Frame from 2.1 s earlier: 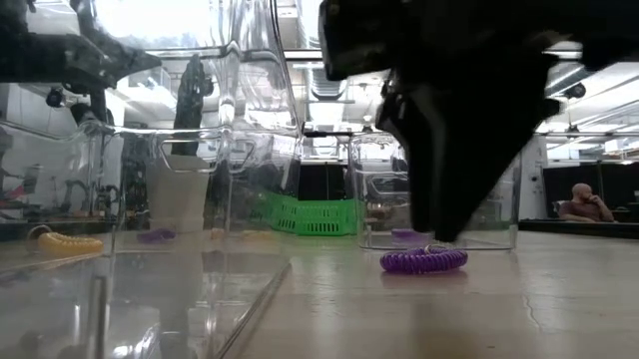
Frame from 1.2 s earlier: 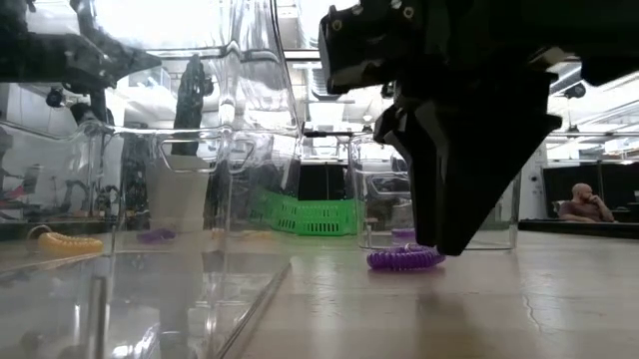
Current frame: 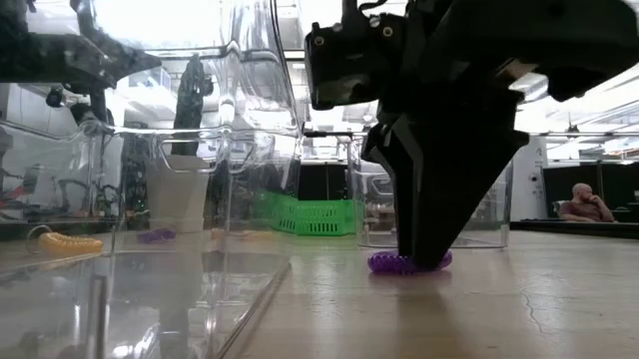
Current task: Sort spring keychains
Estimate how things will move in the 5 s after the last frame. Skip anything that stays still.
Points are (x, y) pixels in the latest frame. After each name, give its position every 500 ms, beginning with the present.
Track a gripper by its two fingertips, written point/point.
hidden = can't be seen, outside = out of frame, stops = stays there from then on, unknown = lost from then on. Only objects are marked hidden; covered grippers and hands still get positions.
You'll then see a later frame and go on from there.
purple spring keychain: (409, 261) (435, 263) (498, 201) (440, 79) (401, 91) (410, 164) (414, 194) (414, 232) stops
robot's left gripper: (162, 63)/(162, 63) (162, 62)/(162, 62) (162, 62)/(162, 62) (162, 63)/(162, 63) (162, 62)/(162, 62) (162, 62)/(162, 62) (162, 63)/(162, 63) (161, 61)/(161, 61) (161, 62)/(161, 62) (168, 77)/(168, 77) (165, 117)/(166, 116)
robot's right gripper: (425, 264)/(412, 260) (455, 281)/(453, 280) (515, 202)/(514, 203) (449, 44)/(448, 44) (392, 87)/(393, 88) (402, 161)/(402, 161) (408, 192)/(409, 192) (398, 182)/(409, 184) (342, 94)/(353, 105) (328, 71)/(328, 71) (329, 61)/(329, 61)

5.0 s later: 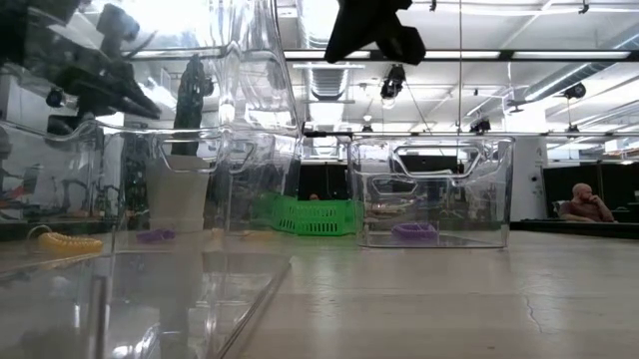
purple spring keychain: (156, 236) (156, 236) (156, 236) (156, 236) (157, 226) (169, 187) (183, 148) (229, 94) (334, 106) (363, 157) (378, 188)
robot's left gripper: (163, 121)/(164, 119) (147, 170)/(157, 161) (160, 197)/(169, 194) (164, 218)/(173, 218) (162, 235)/(169, 237) (178, 224)/(178, 224) (235, 132)/(235, 132) (272, 96)/(272, 96) (330, 91)/(330, 91) (372, 130)/(372, 130) (372, 166)/(372, 166)
robot's right gripper: (329, 61)/(329, 61) (322, 47)/(322, 47) (323, 43)/(323, 43) (323, 42)/(323, 42) (321, 39)/(321, 40) (319, 38)/(319, 38) (331, 19)/(331, 19) (361, 6)/(361, 6) outside outside outside

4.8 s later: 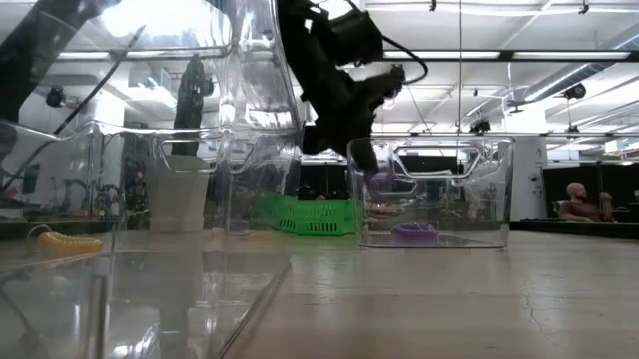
purple spring keychain: (378, 184) (379, 186) (391, 219) (393, 228) stops
orange spring keychain: (248, 235) (248, 235) (248, 235) (248, 235) (248, 235) (248, 235) (248, 235) (248, 235) (247, 235) (242, 233) (224, 190)
robot's left gripper: (374, 157)/(374, 157) (375, 164)/(375, 164) (385, 158)/(389, 155) (349, 128)/(353, 123) (288, 133)/(292, 129) (239, 184)/(244, 181) (247, 202)/(258, 198) (245, 219)/(259, 215) (245, 231)/(259, 228) (250, 230)/(251, 230) (253, 174)/(253, 174)

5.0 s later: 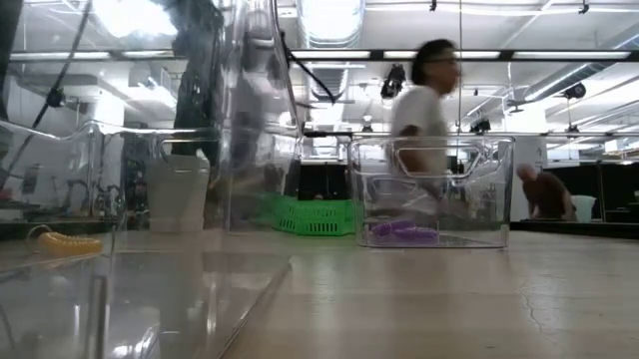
orange spring keychain: (224, 190) (203, 81) (143, 36) (129, 136) (122, 211) (143, 223) (163, 253) stops
orange spring keychain: (69, 243) (69, 243) (69, 243) (69, 243) (69, 243) (69, 243) (69, 243) (69, 243) (69, 243) (62, 244) (55, 244)
robot's left gripper: (253, 174)/(253, 174) (220, 83)/(220, 82) (165, 39)/(164, 39) (168, 125)/(167, 124) (157, 199)/(157, 198) (170, 182)/(158, 176) (155, 87)/(140, 65) (115, 85)/(114, 74) (65, 182)/(63, 179) (67, 219)/(71, 214) (62, 241)/(69, 237)

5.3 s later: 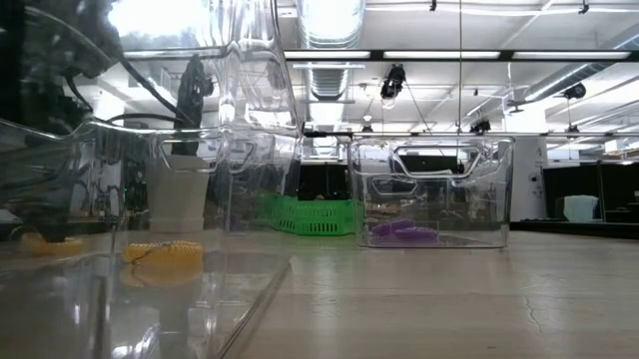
orange spring keychain: (51, 244) (95, 152) (140, 59) hidden (143, 64) (114, 202) (126, 221) (138, 240) (143, 247) stops
robot's left gripper: (63, 245)/(69, 242) (71, 234)/(71, 234) (143, 104)/(144, 104) outside (159, 80)/(159, 80) (146, 200)/(146, 200) (179, 165)/(167, 155) (79, 46)/(60, 23) outside outside outside

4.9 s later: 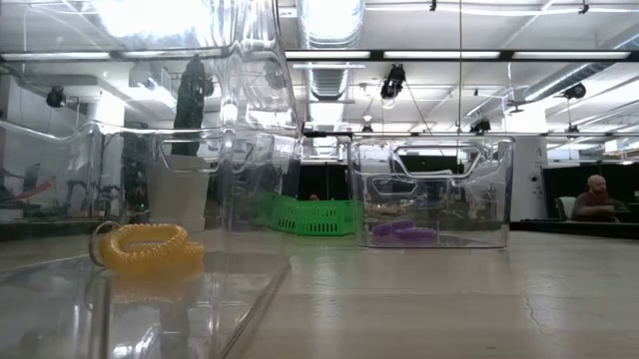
orange spring keychain: hidden hidden hidden hidden hidden hidden (138, 74) (101, 207) (97, 254) stops
robot's left gripper: outside outside outside outside outside outside (142, 73)/(142, 73) (118, 184)/(115, 183) (168, 147)/(150, 131) outside outside

